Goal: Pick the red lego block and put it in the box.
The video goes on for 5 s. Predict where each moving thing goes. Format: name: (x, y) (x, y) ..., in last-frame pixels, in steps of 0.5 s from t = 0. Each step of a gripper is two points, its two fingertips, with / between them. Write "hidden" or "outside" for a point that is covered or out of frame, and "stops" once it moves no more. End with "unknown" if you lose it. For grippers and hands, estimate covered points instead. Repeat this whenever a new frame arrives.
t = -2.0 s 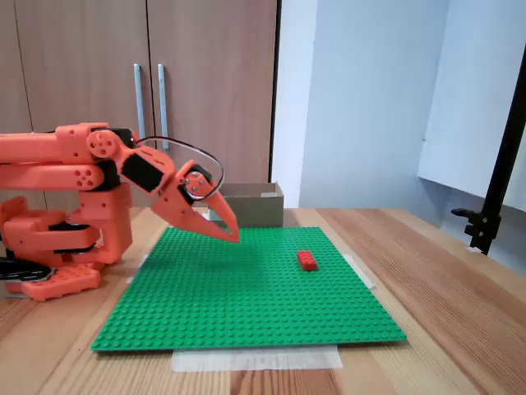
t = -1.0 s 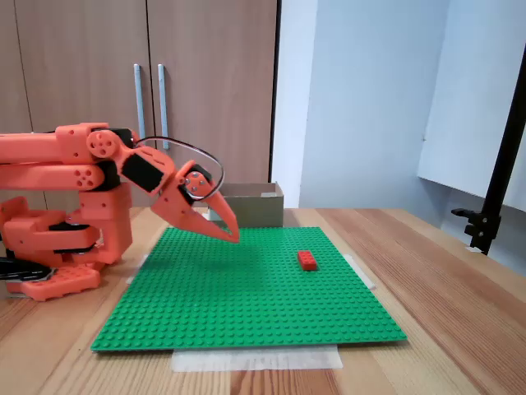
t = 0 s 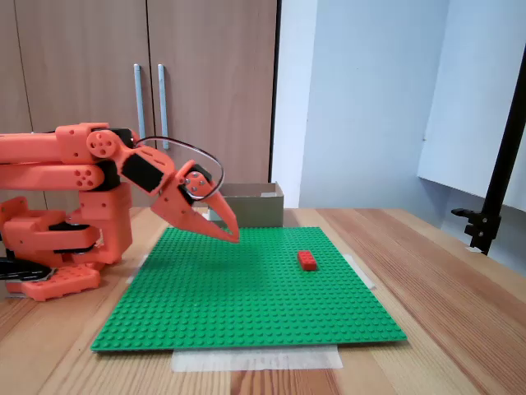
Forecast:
gripper: (226, 266)/(226, 266) (226, 266)/(226, 266) (226, 266)/(226, 266) (226, 266)/(226, 266) (224, 262)/(224, 262) (245, 236)/(245, 235) (279, 227)/(282, 225) (300, 237)/(317, 231) (300, 253)/(325, 246) (295, 264)/(319, 259) (297, 266)/(320, 261)

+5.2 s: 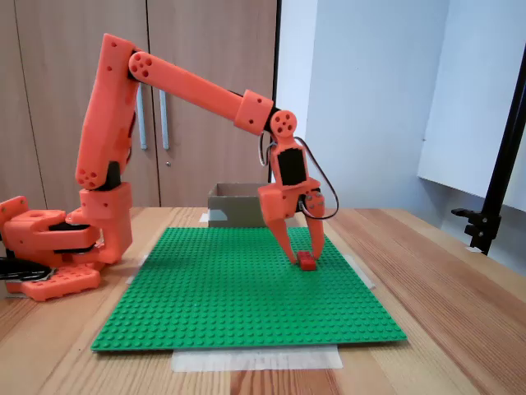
red lego block: (307, 260) (312, 258) (312, 205) (289, 171) (271, 155) (263, 159) (256, 167) (250, 175) hidden hidden hidden
gripper: (299, 265)/(316, 261) (309, 261)/(318, 258) (310, 210)/(318, 206) (287, 174)/(294, 170) (264, 157)/(269, 153) (260, 160)/(264, 156) (251, 174)/(255, 171) (246, 179)/(249, 176) (244, 180)/(248, 177) (241, 181)/(248, 176) (243, 164)/(243, 164)

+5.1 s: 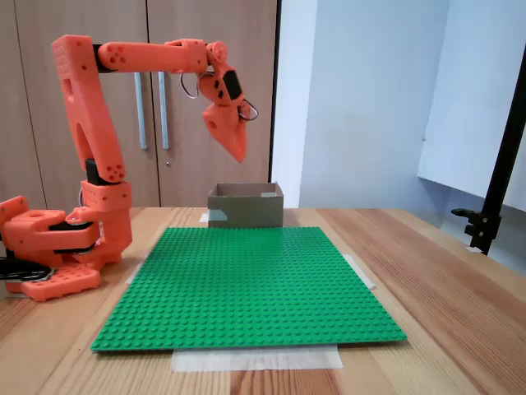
gripper: (242, 161)/(242, 161) (257, 148)/(257, 148) (280, 151)/(280, 150) (266, 176)/(266, 176) (246, 221)/(246, 221) (233, 247)/(234, 247) (227, 264)/(227, 264) stops

